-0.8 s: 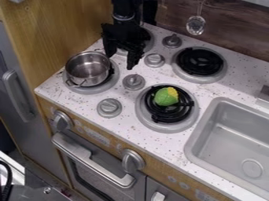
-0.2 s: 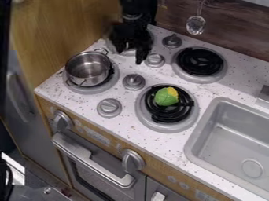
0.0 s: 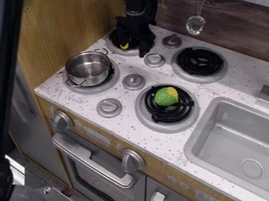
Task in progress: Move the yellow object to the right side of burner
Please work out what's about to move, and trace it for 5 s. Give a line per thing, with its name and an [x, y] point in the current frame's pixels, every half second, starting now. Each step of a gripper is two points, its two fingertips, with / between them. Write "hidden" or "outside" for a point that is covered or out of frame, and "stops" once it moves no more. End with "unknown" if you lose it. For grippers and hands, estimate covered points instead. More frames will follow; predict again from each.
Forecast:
small yellow toy: [124, 42] [124, 42] [124, 42] [124, 42] hidden hidden hidden [124, 42] [130, 45] [143, 54] [167, 62]
black robot gripper: [123, 46]/[141, 57] [113, 44]/[132, 54] [109, 46]/[128, 55] [112, 53]/[129, 59] [113, 56]/[122, 60] [111, 56]/[119, 60] [113, 50]/[127, 54] [116, 44]/[134, 48] [122, 49]/[138, 53] [136, 58]/[148, 62] [160, 65]/[169, 70]

